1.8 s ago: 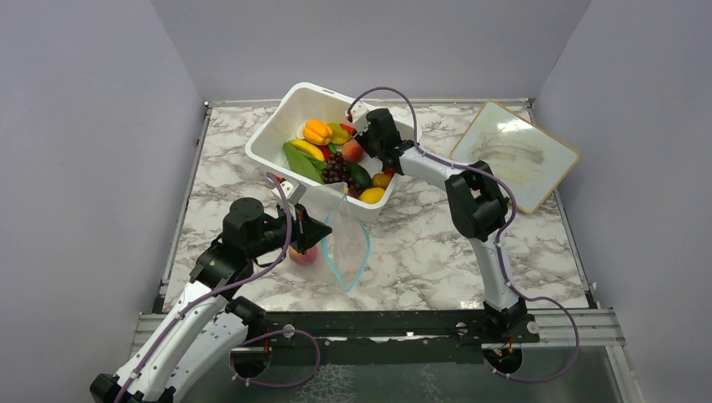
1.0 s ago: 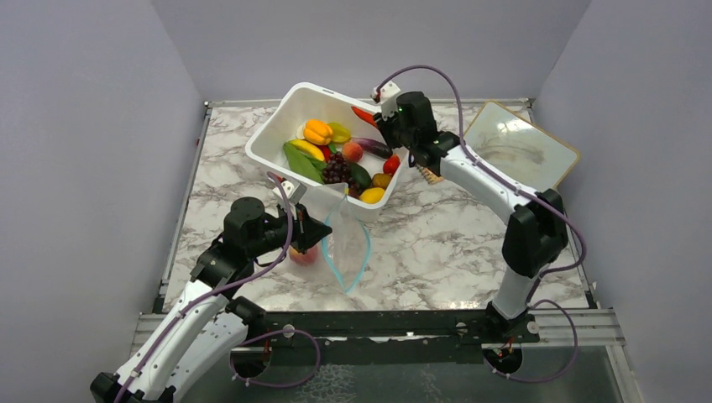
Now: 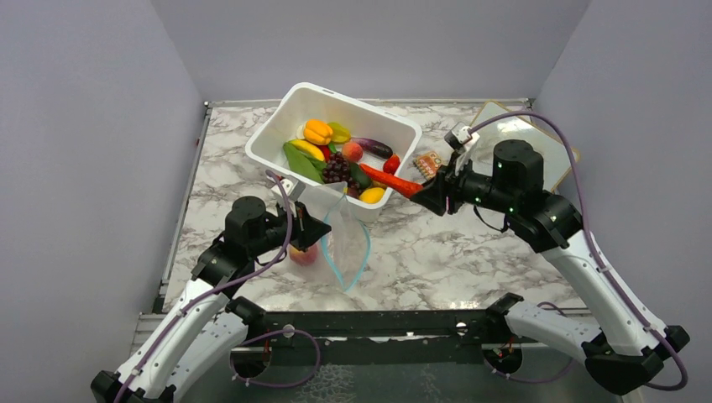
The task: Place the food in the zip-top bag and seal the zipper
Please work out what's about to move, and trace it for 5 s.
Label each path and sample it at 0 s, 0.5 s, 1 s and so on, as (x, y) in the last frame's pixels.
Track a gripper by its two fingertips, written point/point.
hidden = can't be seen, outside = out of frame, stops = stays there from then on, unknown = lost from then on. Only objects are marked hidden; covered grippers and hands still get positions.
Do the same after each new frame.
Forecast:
orange carrot: (393, 181) (385, 230) (379, 234) (375, 228) (364, 227) (348, 234) (335, 250) (328, 255) (326, 254) stops
clear zip-top bag with blue zipper: (333, 237) (334, 236) (333, 233) (332, 230) (333, 229) (333, 230) (332, 230) (329, 230) (325, 229) stops
robot's right gripper: (412, 195)/(419, 187) (410, 240)/(412, 232) (402, 243)/(406, 238) (399, 233)/(405, 229) (384, 232)/(392, 228) (362, 227)/(370, 224) (354, 226)/(367, 221) (357, 224)/(369, 218) (363, 187)/(377, 178) (348, 162)/(365, 152) (337, 157)/(351, 149)

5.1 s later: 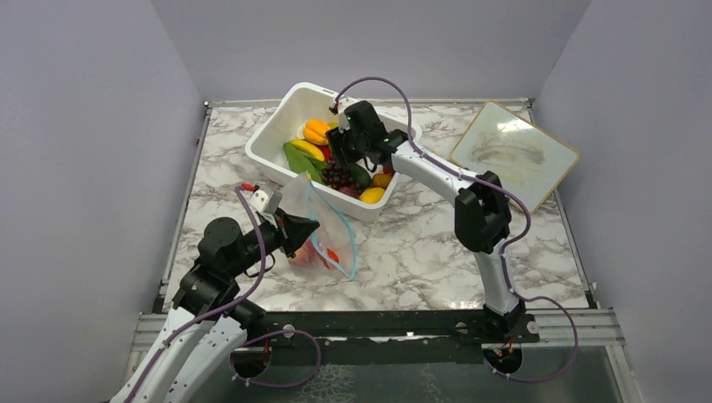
orange carrot: (324, 252) (324, 250) (324, 250) (324, 250) (324, 250) (324, 250) (324, 251) (325, 251) (329, 250) (335, 248) (342, 246)
bunch of dark purple grapes: (338, 171) (338, 174) (338, 174) (340, 173) (342, 171) (345, 169) (357, 174) (370, 179) (370, 183) (361, 185) (353, 188)
red-yellow apple: (301, 253) (301, 253) (301, 253) (301, 253) (301, 253) (301, 253) (301, 253) (301, 253) (307, 252) (315, 250) (324, 249)
clear zip-top bag with blue zipper: (319, 228) (318, 227) (318, 227) (318, 227) (318, 227) (318, 227) (320, 227) (321, 227) (324, 226) (329, 225) (334, 223)
robot's right gripper: (335, 158)/(350, 149) (331, 164)/(345, 157) (331, 160)/(335, 158) (333, 160)/(336, 159) (335, 155)/(337, 154) (342, 148)/(345, 147) (357, 141)/(359, 140) (374, 154)/(376, 153) (378, 164)/(379, 162) (374, 163)/(374, 161) (362, 161)/(361, 159)

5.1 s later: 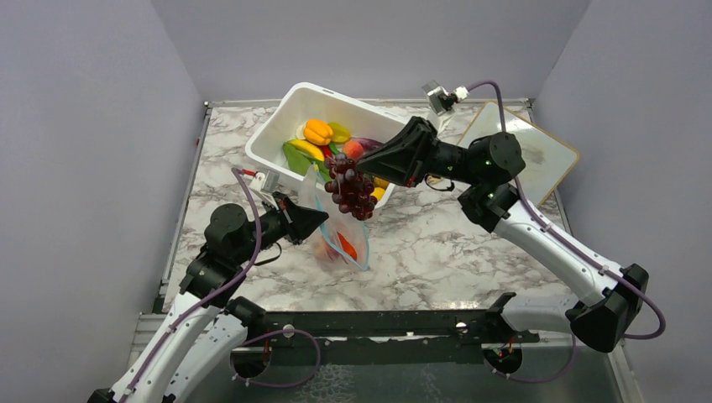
orange carrot: (344, 245) (342, 245) (341, 246) (337, 252) (337, 255) (339, 252) (344, 258) (347, 262) (342, 262) (334, 261) (333, 261)
bunch of dark purple grapes: (350, 188) (343, 198) (337, 205) (340, 213) (339, 226) (330, 236) (334, 247) (338, 251) (335, 250) stops
red-yellow apple: (326, 248) (324, 249) (322, 249) (318, 261) (318, 257) (319, 257) (329, 267) (335, 273) (328, 269) (315, 262) (313, 260)
clear zip-top bag with blue zipper: (335, 223) (334, 223) (333, 223) (335, 227) (335, 226) (336, 227) (343, 233) (344, 236) (341, 234) stops
robot's left gripper: (328, 213)/(328, 213) (328, 214)/(328, 214) (325, 215)/(326, 215) (325, 216)/(326, 217) (326, 217)/(326, 217) (327, 218)/(327, 218) (327, 219)/(327, 219) (323, 219)/(323, 219) (311, 206)/(311, 206) (315, 216)/(315, 216) (320, 217)/(320, 217)
robot's right gripper: (356, 164)/(355, 162) (338, 175)/(337, 173) (338, 185)/(338, 184) (341, 197)/(342, 196) (333, 208)/(334, 207) (319, 205)/(323, 201) (329, 194)/(339, 181) (336, 164)/(353, 149) (346, 142)/(363, 130) (353, 148)/(367, 137) (349, 161)/(363, 151)

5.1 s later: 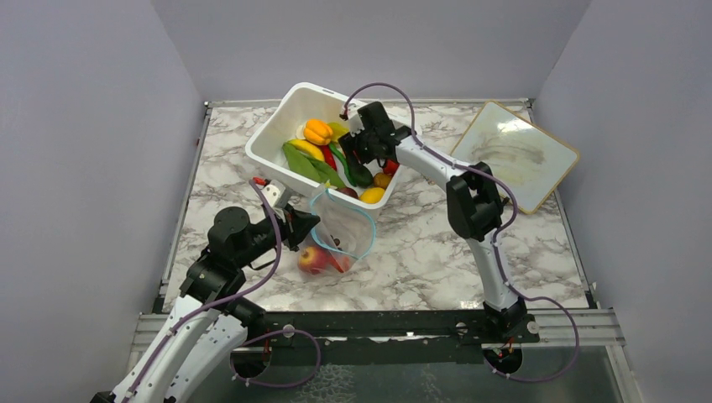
orange-pink peach: (353, 150) (353, 150) (352, 150) (352, 149) (352, 148) hidden hidden (358, 143) (370, 148) (367, 184) (356, 206)
robot's right gripper: (348, 164)/(362, 154) (355, 165)/(359, 163) (357, 156)/(359, 154) (343, 157)/(359, 147) (342, 156)/(358, 145) (342, 154)/(355, 145) (347, 158)/(360, 149) (354, 149)/(367, 140) (369, 156)/(383, 145) (369, 193)/(377, 181) (355, 220)/(361, 211)

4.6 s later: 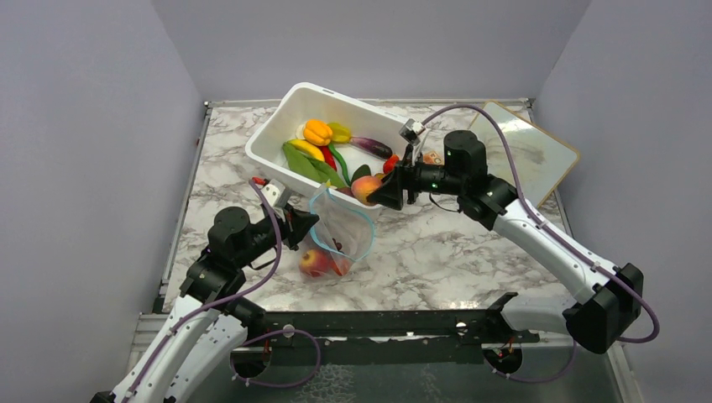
orange-pink peach: (366, 189) (355, 208) (348, 221) (346, 227) (343, 234) (341, 241) stops
robot's right gripper: (368, 197)/(376, 186) (354, 221)/(360, 212) (350, 224)/(360, 214) (344, 227)/(354, 218) (332, 229)/(350, 214) (340, 198)/(359, 178) (340, 156)/(360, 140) (308, 144)/(331, 129) (307, 143)/(329, 129) (356, 160)/(371, 146) (372, 216)/(381, 210)

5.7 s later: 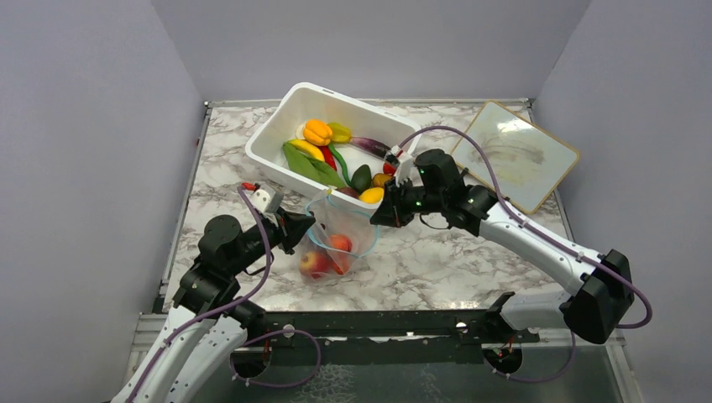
orange carrot: (337, 260) (379, 264) (409, 260) (438, 256) (438, 258) (437, 259) (436, 260) (435, 261) stops
bunch of dark purple grapes: hidden (363, 234) (384, 239) (407, 244) stops
orange-pink peach: (340, 245) (376, 249) (399, 253) (422, 257) (421, 258) stops
red-yellow apple: (314, 264) (370, 271) hidden hidden hidden hidden hidden hidden hidden hidden hidden
clear zip-top bag with blue zipper: (339, 234) (370, 235) (392, 242) (415, 249) (414, 252) (414, 254) stops
robot's left gripper: (315, 217)/(316, 218) (329, 216)/(333, 219) (320, 190)/(336, 195) (301, 156)/(334, 158) (305, 135)/(336, 136) (300, 125)/(329, 129) (308, 131)/(335, 138) (312, 131)/(330, 136) (314, 126)/(327, 129) (307, 122)/(329, 125) (306, 127)/(334, 128)
robot's right gripper: (371, 221)/(372, 220) (400, 209)/(401, 209) (420, 221)/(421, 220) (417, 214)/(417, 213) (417, 218)/(418, 217) (416, 221)/(417, 220) stops

